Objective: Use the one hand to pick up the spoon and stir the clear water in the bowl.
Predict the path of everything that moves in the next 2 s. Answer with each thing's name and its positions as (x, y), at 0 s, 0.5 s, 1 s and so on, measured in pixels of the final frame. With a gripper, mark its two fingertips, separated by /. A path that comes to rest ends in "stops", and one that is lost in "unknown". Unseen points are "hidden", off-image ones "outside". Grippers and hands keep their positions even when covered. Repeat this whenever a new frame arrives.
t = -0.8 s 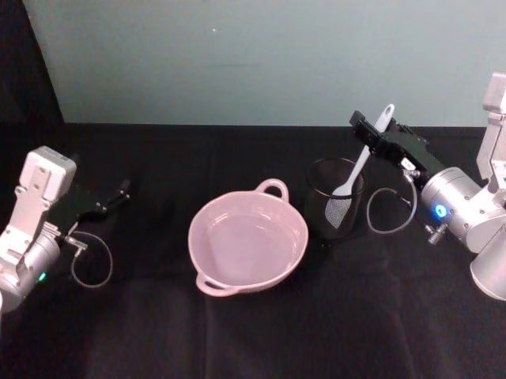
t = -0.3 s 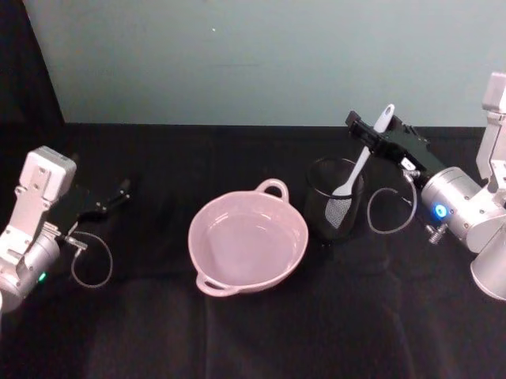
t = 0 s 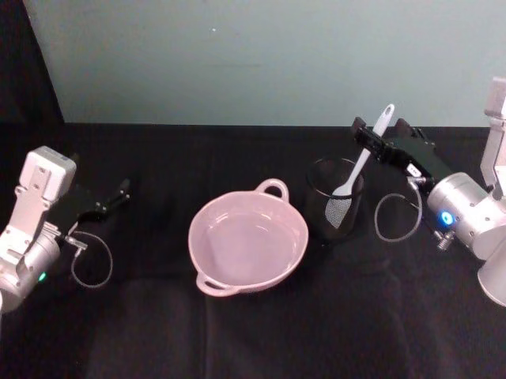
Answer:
robot's right gripper: (356, 126)/(397, 125) (380, 142)/(426, 131) (415, 148)/(464, 139) (408, 153)/(456, 145) (408, 153)/(456, 145)

